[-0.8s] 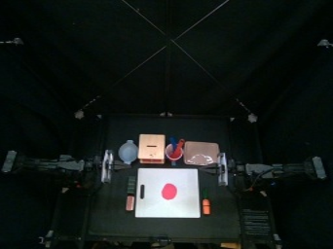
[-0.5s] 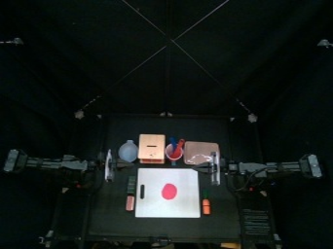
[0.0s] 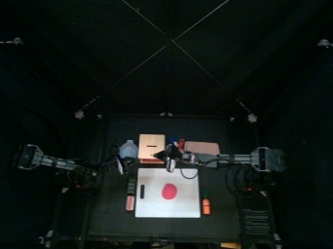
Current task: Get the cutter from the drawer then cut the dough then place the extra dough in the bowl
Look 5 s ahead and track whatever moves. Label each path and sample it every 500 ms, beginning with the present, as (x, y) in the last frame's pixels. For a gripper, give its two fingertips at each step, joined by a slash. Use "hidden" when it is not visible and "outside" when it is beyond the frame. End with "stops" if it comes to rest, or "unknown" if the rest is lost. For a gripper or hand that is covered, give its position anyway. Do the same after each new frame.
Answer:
wooden drawer with red front: (152, 152) (152, 152) (152, 152) (152, 152) (152, 152) (152, 152) (152, 152) (152, 152) (151, 156) (151, 160) (151, 163)
left gripper: (136, 164)/(135, 162) (139, 168)/(137, 166) (143, 168)/(140, 166) (147, 168)/(143, 166) (151, 168)/(146, 166) (154, 165)/(148, 163) (154, 164)/(150, 163) (152, 164)/(151, 163) (152, 169)/(151, 168) (153, 173)/(151, 172) (153, 176)/(151, 174)
right gripper: (153, 155)/(153, 156) (154, 148)/(153, 151) stops

